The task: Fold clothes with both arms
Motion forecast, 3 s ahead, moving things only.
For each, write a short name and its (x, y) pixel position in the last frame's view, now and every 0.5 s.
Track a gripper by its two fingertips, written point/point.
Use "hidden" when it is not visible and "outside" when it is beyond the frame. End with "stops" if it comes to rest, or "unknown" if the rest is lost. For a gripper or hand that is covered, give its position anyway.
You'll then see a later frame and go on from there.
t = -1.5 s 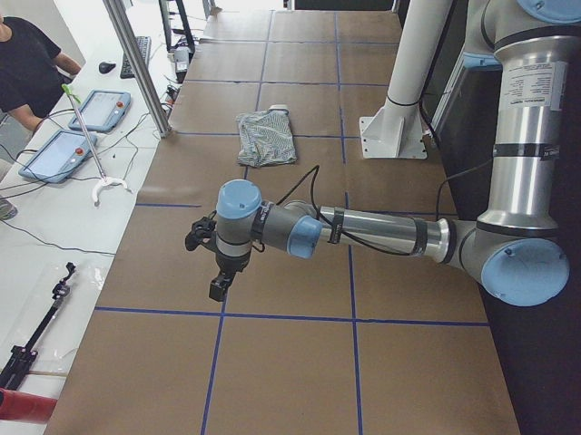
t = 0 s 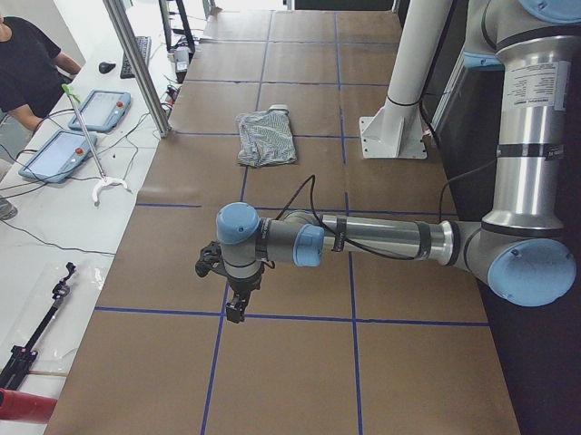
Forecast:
robot's left gripper: (241, 318)/(256, 289) (242, 318)/(254, 288) (246, 312)/(252, 281) stops

